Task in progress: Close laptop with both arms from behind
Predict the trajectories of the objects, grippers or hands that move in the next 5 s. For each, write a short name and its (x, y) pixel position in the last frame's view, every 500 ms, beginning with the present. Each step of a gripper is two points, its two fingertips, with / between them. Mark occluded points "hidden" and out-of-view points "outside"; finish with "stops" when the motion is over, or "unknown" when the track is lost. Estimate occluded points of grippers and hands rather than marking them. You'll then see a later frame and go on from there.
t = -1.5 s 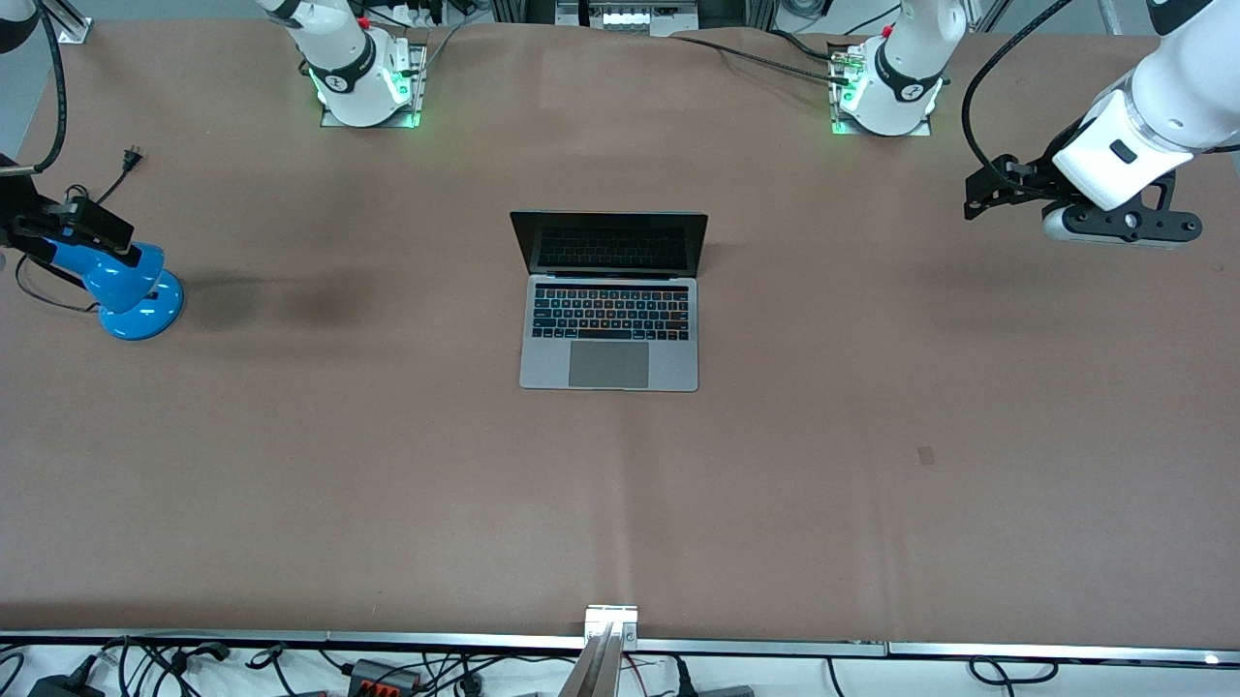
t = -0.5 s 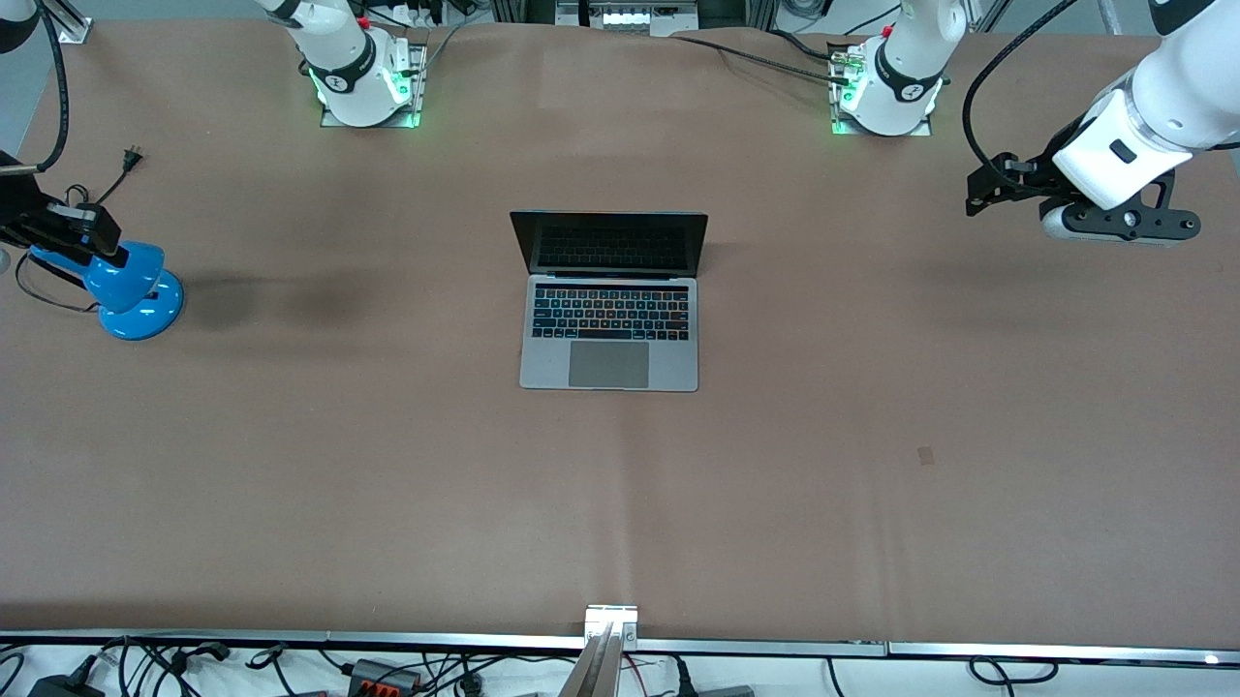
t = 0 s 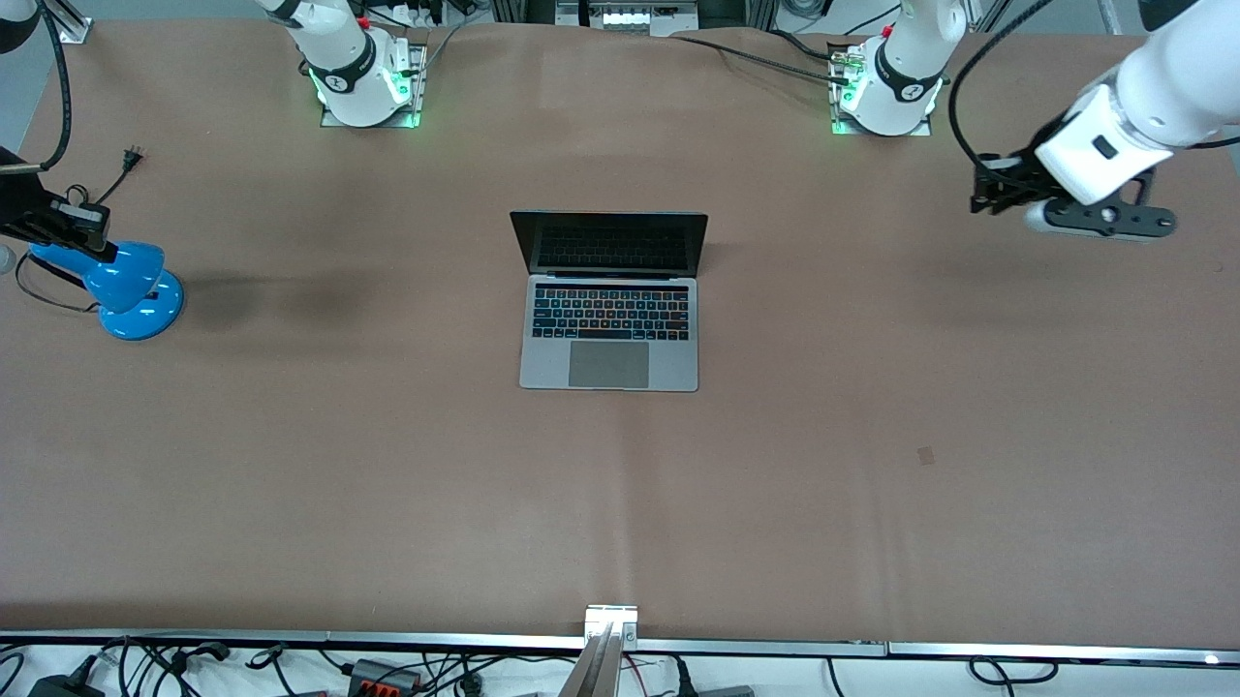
silver laptop: (610, 302) (610, 302) (610, 302) (610, 302) (610, 302) (610, 306) (610, 312) (610, 317) (610, 322) (610, 327) (610, 332)
robot's left gripper: (969, 206)/(990, 208) (814, 170)/(814, 171) (691, 164)/(691, 164) (670, 170)/(671, 171) (674, 197)/(674, 197) (675, 208)/(676, 208) (675, 220)/(675, 220) (677, 245)/(677, 245) (687, 266)/(687, 267) (688, 285)/(688, 285) (690, 303)/(690, 303)
robot's right gripper: (111, 256)/(112, 256) (161, 244)/(162, 244) (299, 227)/(300, 227) (412, 207)/(413, 207) (478, 195)/(479, 194) (518, 198)/(519, 198) (523, 215)/(524, 215) (531, 234)/(531, 234) (545, 261)/(545, 261) (543, 290)/(543, 289) (547, 319)/(547, 319)

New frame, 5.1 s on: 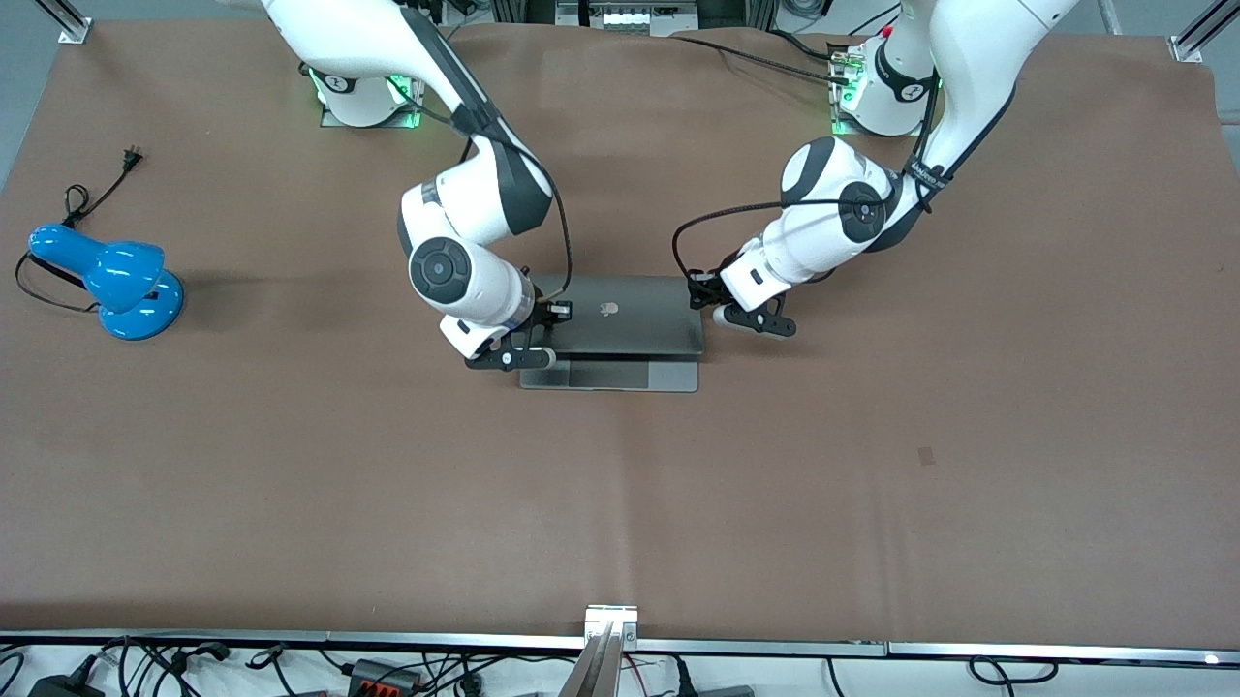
robot's left gripper: (690, 305)/(690, 305) (689, 315)/(690, 315) (676, 333)/(676, 333) (675, 341)/(675, 341) (685, 331)/(685, 331) (762, 284)/(762, 285) (889, 231)/(890, 231) (923, 219)/(928, 219) (939, 235)/(992, 235) (944, 234)/(1018, 235) (945, 235)/(1020, 235)
robot's right gripper: (547, 322)/(547, 322) (545, 344)/(545, 344) (546, 348)/(546, 348) (546, 348)/(546, 348) (535, 361)/(535, 361) (449, 360)/(450, 360) (341, 346)/(355, 347) (221, 357)/(290, 364) (114, 347)/(186, 356) (41, 317)/(120, 324) (74, 275)/(148, 280)

